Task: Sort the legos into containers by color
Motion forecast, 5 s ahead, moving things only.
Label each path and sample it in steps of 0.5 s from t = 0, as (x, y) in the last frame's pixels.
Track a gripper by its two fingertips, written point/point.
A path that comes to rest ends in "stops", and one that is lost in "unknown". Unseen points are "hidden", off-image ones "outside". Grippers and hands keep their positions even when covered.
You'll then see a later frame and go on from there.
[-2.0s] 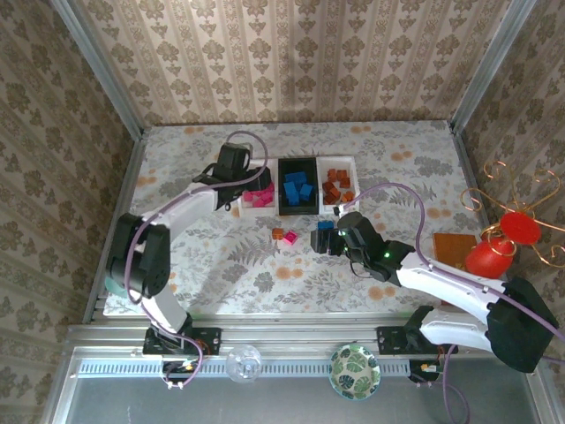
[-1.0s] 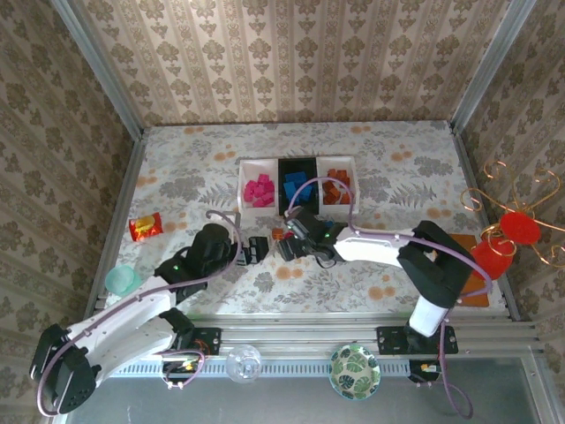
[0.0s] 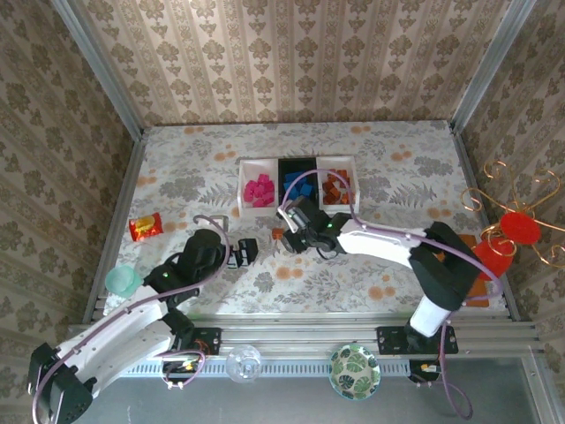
robot's right gripper: (287, 240)/(295, 234) (252, 191)/(262, 187) (244, 176)/(267, 171) (283, 210)/(309, 204) (336, 246)/(357, 245) (335, 248)/(354, 248) (340, 244)/(350, 244) (344, 239)/(352, 240) (312, 206)/(319, 205) (293, 180)/(304, 178) (298, 197)/(323, 193)

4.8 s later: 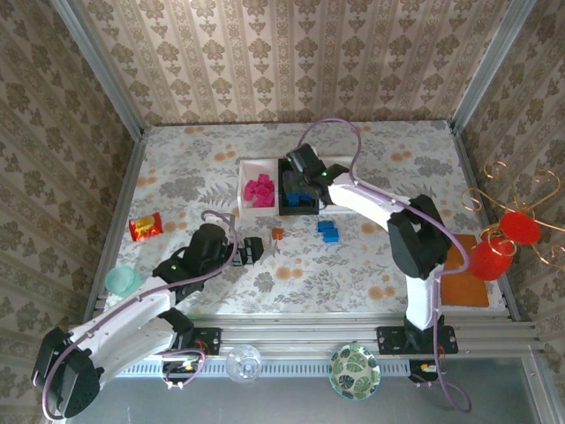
blue lego brick: (330, 236) hidden hidden hidden (313, 197) hidden hidden (290, 171) stops
robot's right gripper: (291, 181)/(313, 178) (316, 234)/(342, 230) (323, 239)/(342, 238) (327, 237)/(338, 236) (309, 204)/(321, 202) (289, 171)/(301, 170) (286, 173)/(309, 171) (305, 228)/(329, 224) (311, 220)/(334, 218) (317, 224)/(340, 223) (320, 223)/(339, 225)

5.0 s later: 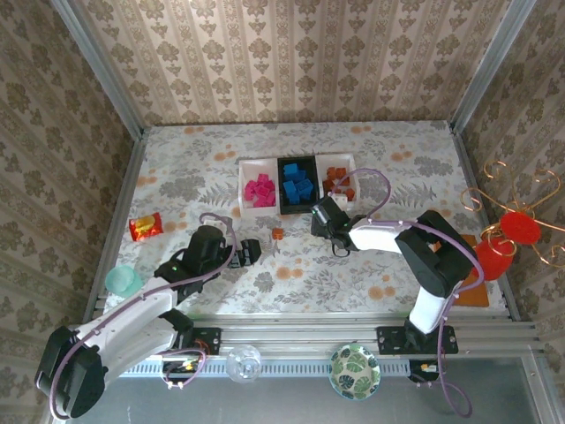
orange lego brick: (277, 233) (277, 233) (277, 233) (277, 233) (277, 233) (277, 233) hidden hidden hidden hidden (325, 168)
blue lego brick: hidden hidden hidden (311, 188) (304, 183) (295, 176) stops
robot's left gripper: (230, 247)/(256, 245) (230, 247)/(257, 245) (230, 247)/(257, 245) (230, 248)/(257, 245) (229, 247)/(256, 245) (225, 245)/(252, 242) (218, 243)/(246, 240) (216, 245)/(244, 241) (218, 245)/(246, 242) (222, 243)/(250, 240) (215, 221)/(245, 221)
robot's right gripper: (320, 223)/(339, 225) (323, 219)/(340, 221) (335, 222)/(342, 223) (316, 209)/(323, 209) (293, 174)/(305, 173) (289, 196)/(313, 192) (274, 235)/(296, 229) (269, 236)/(283, 231) (297, 218)/(306, 216) (327, 165)/(340, 166) (323, 177)/(353, 179)

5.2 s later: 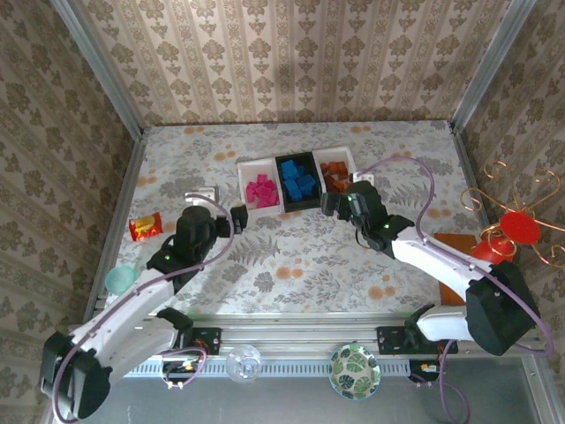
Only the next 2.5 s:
robot's left gripper: (207, 205)/(239, 205) (168, 195)/(200, 193) (169, 204)/(199, 203) (165, 202)/(195, 199) stops
robot's right gripper: (330, 196)/(361, 198) (341, 193)/(374, 196) (361, 190)/(395, 191) (380, 200)/(412, 201) (378, 197)/(409, 197) (378, 197)/(408, 197)

